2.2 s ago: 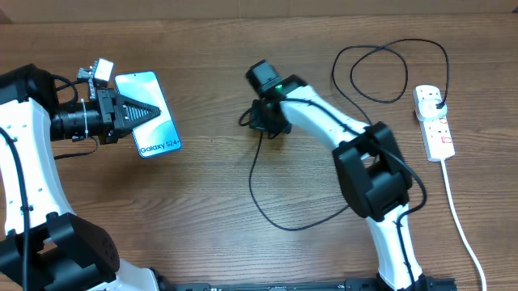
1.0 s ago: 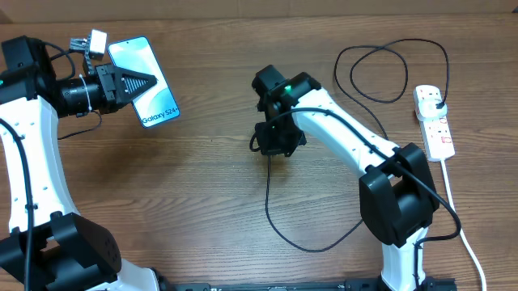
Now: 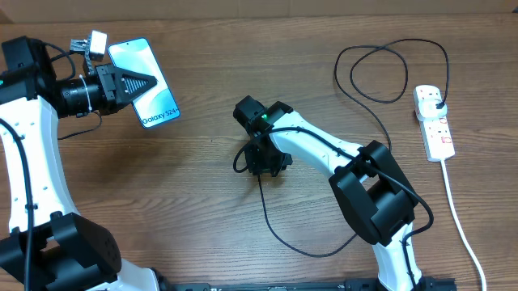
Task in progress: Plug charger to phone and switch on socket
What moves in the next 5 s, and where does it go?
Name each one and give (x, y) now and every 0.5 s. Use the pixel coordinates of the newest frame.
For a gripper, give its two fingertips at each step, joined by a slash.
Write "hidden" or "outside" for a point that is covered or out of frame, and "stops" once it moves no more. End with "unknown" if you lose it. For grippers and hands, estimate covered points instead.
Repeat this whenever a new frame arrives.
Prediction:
Galaxy smartphone: (143, 82) (143, 82) (144, 77) (169, 75) (180, 75) (186, 74) (193, 73) (194, 72) stops
black charging cable: (358, 136) (358, 136) (355, 132) (333, 128) (332, 123) stops
robot's left gripper: (154, 81)/(155, 80) (154, 81)/(155, 80) (155, 77)/(155, 77) (184, 72)/(184, 72) (192, 74)/(192, 73) (190, 67)/(190, 67) (206, 71)/(206, 71) (206, 72)/(206, 72) (206, 72)/(206, 72) (206, 67)/(206, 67) (206, 67)/(206, 67)
robot's right gripper: (258, 171)/(270, 169) (261, 168)/(267, 166) (254, 168)/(255, 168) (204, 167)/(204, 167) (206, 144)/(206, 144) (213, 147)/(213, 147) (213, 145)/(213, 145) (217, 138)/(217, 138) stops

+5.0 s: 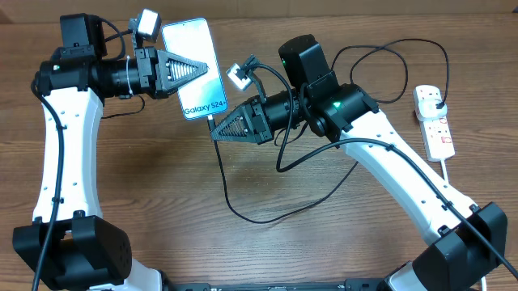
Galaxy smartphone: (194, 69) (195, 69) (196, 68) (197, 67) (199, 67) (200, 67) (198, 67) (197, 66) (214, 72) (230, 80) (256, 103)
black charging cable: (333, 120) (333, 120) (333, 120) (333, 120) (333, 120) (334, 120) (334, 120) (334, 120) (338, 123) (342, 125) (355, 131)
robot's left gripper: (206, 67)/(206, 67) (206, 67)/(206, 67) (208, 68)/(208, 67) (208, 66)/(208, 66) (208, 66)/(208, 66) (211, 67)/(211, 66) (211, 67)/(211, 66) (209, 66)/(209, 66) (224, 71)/(224, 71) (227, 76)/(233, 71) (172, 76)/(201, 66)
robot's right gripper: (215, 135)/(215, 135) (215, 135)/(215, 135) (214, 134)/(214, 134) (214, 135)/(214, 135) (214, 134)/(214, 134) (216, 133)/(216, 133) (216, 130)/(216, 130) (213, 120)/(217, 116) (216, 109)/(220, 105) (222, 107)/(222, 107) (260, 131)/(260, 131)

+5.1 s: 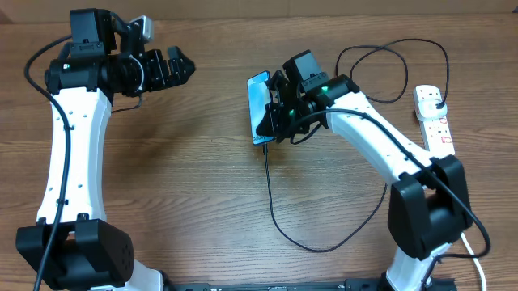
Galaxy smartphone: (261, 107) (260, 120) (261, 125) (255, 129) stops
robot's left gripper: (158, 78)/(192, 67) (138, 80)/(177, 69) stops
robot's right gripper: (261, 132)/(261, 132) (258, 141)/(259, 141) (255, 145)/(264, 146) (252, 143)/(269, 145) (273, 131)/(297, 130) (367, 57)/(407, 66) (446, 85)/(487, 105) (474, 114)/(508, 141) (450, 122)/(477, 149) (446, 120)/(472, 148) (443, 122)/(470, 149)

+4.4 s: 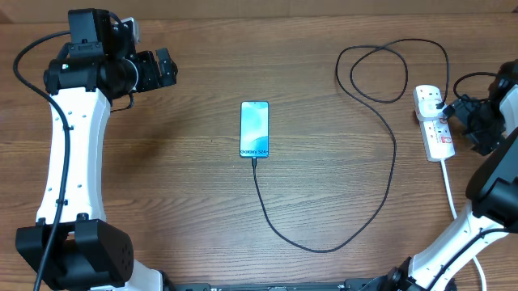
robot's left gripper: (137, 80)/(176, 69) (137, 80)/(176, 69) (137, 80)/(176, 69) (137, 80)/(176, 69) (137, 80)/(176, 69) (133, 76)/(173, 65) (154, 89)/(193, 84) (175, 155)/(208, 152) (174, 186)/(207, 183) (160, 186)/(196, 182) (144, 171)/(186, 171)
robot's right gripper: (447, 120)/(473, 147) (445, 121)/(471, 148) (438, 130)/(468, 155) (425, 118)/(460, 139) (428, 98)/(462, 119) (430, 94)/(463, 115) stops

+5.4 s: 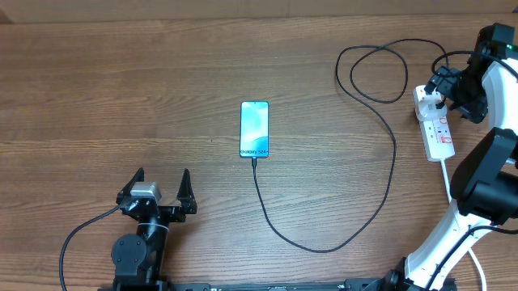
robot's right gripper: (430, 94)/(463, 114) (430, 94)/(463, 114) (469, 56)/(509, 82) (475, 40)/outside (371, 80)/(415, 84) (340, 144)/(376, 140) (340, 173)/(374, 169) (343, 180)/(377, 177) (354, 168)/(393, 161) stops

